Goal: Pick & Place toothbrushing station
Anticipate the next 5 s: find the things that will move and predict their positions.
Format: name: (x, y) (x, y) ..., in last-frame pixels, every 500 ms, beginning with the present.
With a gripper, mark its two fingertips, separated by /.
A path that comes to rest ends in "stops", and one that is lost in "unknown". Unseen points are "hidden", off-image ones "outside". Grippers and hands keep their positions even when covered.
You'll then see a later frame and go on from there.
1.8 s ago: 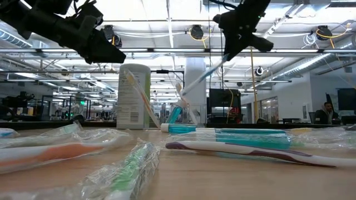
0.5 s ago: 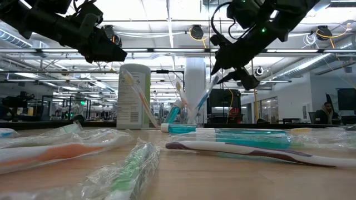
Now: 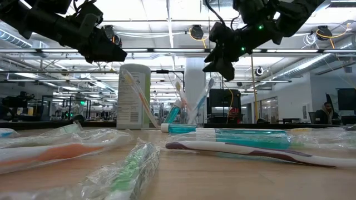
wrapped blue toothbrush: (6, 133) (6, 133) (6, 133) (6, 133) (6, 133) (23, 125) (68, 104) (113, 84) (157, 45) (162, 64) (161, 91)
robot's left gripper: (125, 59)/(127, 54) (121, 61)/(119, 53) (104, 56)/(102, 48) (35, 94)/(46, 90) outside outside (25, 137)/(25, 137) (143, 64)/(143, 63) (159, 26)/(159, 26) (166, 50)/(166, 50) (167, 73)/(168, 73)
robot's right gripper: (205, 68)/(206, 60) (196, 62)/(200, 61) (195, 61)/(199, 59) (195, 60)/(198, 58) (193, 43)/(197, 40) (195, 37)/(200, 34) (195, 36)/(200, 34) (194, 37)/(200, 35) (192, 35)/(197, 34) (191, 38)/(195, 38) (191, 42)/(195, 41)

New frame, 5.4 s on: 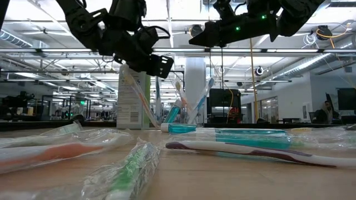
wrapped blue toothbrush: (158, 93) (158, 93) (159, 93) (157, 93) (147, 96) stops
wrapped green toothbrush: (44, 136) (44, 136) (44, 136) (44, 136) (44, 136) (44, 136) (44, 137) (53, 130) (112, 93) (158, 56) (153, 85)
robot's left gripper: (153, 69)/(160, 71) (149, 65)/(156, 67) (153, 75)/(158, 76) (138, 54)/(143, 53) (103, 64)/(104, 56) (71, 106)/(76, 100) (72, 134)/(78, 130) (81, 130)/(81, 130) (153, 64)/(153, 64) (162, 20)/(162, 20) (164, 61)/(164, 61)

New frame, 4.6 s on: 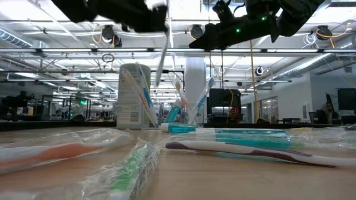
wrapped green toothbrush: (164, 50) (150, 93) (149, 94) stops
small blue mouthwash bottle: (179, 128) (179, 128) (179, 128) (179, 128) (179, 128) (179, 128) (179, 128) (176, 128) (172, 128) (169, 128) (169, 128)
robot's left gripper: (167, 30)/(167, 30) (156, 64)/(157, 64) (150, 68)/(153, 69) (134, 51)/(141, 58) (121, 25)/(128, 33) (147, 26)/(151, 28) (151, 61)/(147, 62) (151, 65)/(145, 65) stops
robot's right gripper: (191, 45)/(196, 45) (191, 46)/(196, 45) (191, 45)/(196, 45) (191, 46)/(196, 45) (191, 49)/(195, 49) (188, 43)/(191, 44) (178, 99)/(182, 97) (187, 121)/(192, 116) (191, 132)/(194, 129) (186, 127)/(191, 126) (175, 119)/(184, 119)

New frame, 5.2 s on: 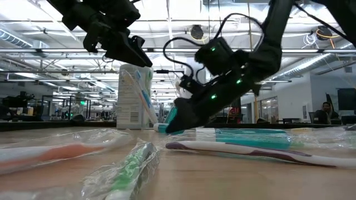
small blue mouthwash bottle: (169, 128) (167, 128) (169, 106) (176, 68) (170, 49) (169, 45) (169, 41) (169, 41) (169, 42) (168, 46) (164, 55)
robot's left gripper: (151, 65)/(145, 65) (151, 65)/(145, 65) (151, 64)/(145, 62) (161, 42)/(155, 42) (164, 36)/(159, 36) (163, 39)/(159, 41) (163, 41)/(158, 43) (163, 40)/(158, 42) (162, 41)/(159, 42) (160, 44)/(157, 45) (153, 58)/(152, 59)
robot's right gripper: (174, 134)/(183, 131) (175, 134)/(179, 132) (179, 106)/(182, 104) (186, 67)/(187, 71) (178, 48)/(178, 54) (176, 42)/(175, 49) (175, 41)/(175, 49) (175, 41)/(175, 48) (175, 42)/(176, 49) (179, 50)/(179, 58) (209, 68)/(210, 67)

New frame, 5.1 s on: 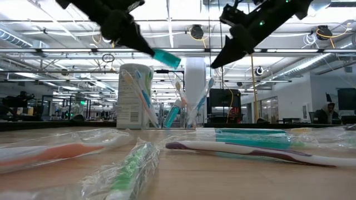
small blue mouthwash bottle: (163, 57) (170, 84) (168, 106) (167, 113) stops
orange and white toothbrush: (300, 132) (300, 132) (300, 132) (300, 132) (300, 132) (300, 132) (300, 132) (300, 132) (300, 132) (298, 132) (264, 95)
robot's left gripper: (155, 54)/(154, 54) (165, 79)/(164, 81) (160, 99)/(159, 100) (164, 96)/(161, 99) (166, 88)/(165, 90) (151, 47)/(150, 43) (124, 54)/(117, 47) (125, 77)/(119, 73) (128, 77)/(123, 73) stops
robot's right gripper: (214, 65)/(216, 65) (218, 62)/(222, 63) (219, 66)/(223, 68) (217, 64)/(221, 66) (217, 64)/(221, 66) (213, 63)/(217, 65) (205, 48)/(207, 54) (189, 59)/(190, 62) (246, 114)/(243, 112) (276, 140)/(271, 136) (269, 138)/(267, 136)

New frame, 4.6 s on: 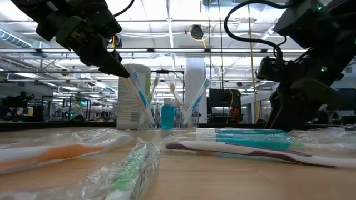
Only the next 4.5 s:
blue and white toothbrush: (196, 102) (196, 102) (196, 102) (196, 102) (194, 102) (193, 102) (184, 101) stops
wrapped blue toothbrush: (144, 99) (144, 99) (144, 99) (143, 99) (142, 99) (141, 98) (130, 99) stops
wrapped green toothbrush: (149, 101) (149, 101) (149, 101) (149, 101) (148, 101) (147, 101) (141, 101) stops
small blue mouthwash bottle: (167, 113) (167, 113) (167, 113) (167, 113) (166, 113) (165, 113) (152, 113) stops
orange and white toothbrush: (298, 132) (256, 86) (214, 40) (196, 39) (193, 68) (190, 97) (181, 96) (181, 96) (184, 97) (185, 97)
clear plastic organizer: (169, 116) (169, 116) (169, 116) (168, 116) (166, 116) (165, 116) (156, 116) stops
wrapped orange toothbrush: (139, 99) (139, 99) (139, 99) (138, 99) (136, 99) (135, 98) (124, 99) stops
pink and white toothbrush: (181, 103) (181, 103) (181, 103) (181, 103) (180, 103) (179, 103) (170, 103) stops
small blue mouthwash bottle: (170, 113) (170, 113) (170, 113) (170, 113) (169, 113) (168, 113) (155, 114) stops
robot's left gripper: (129, 75)/(124, 71) (129, 75)/(124, 71) (134, 71)/(130, 68) (137, 67)/(133, 64) (137, 69)/(134, 66) (138, 68)/(134, 66) (139, 68)/(134, 67) (139, 67)/(134, 67) (140, 66)/(136, 66) (142, 66)/(140, 68)
robot's right gripper: (278, 143)/(274, 138) (262, 132)/(261, 131) (214, 40)/(215, 40) (197, 48)/(197, 47) (208, 72)/(207, 71) (200, 84)/(199, 83) (189, 82)/(185, 77) (185, 92)/(181, 85) (184, 74)/(184, 69) (197, 61)/(200, 60)

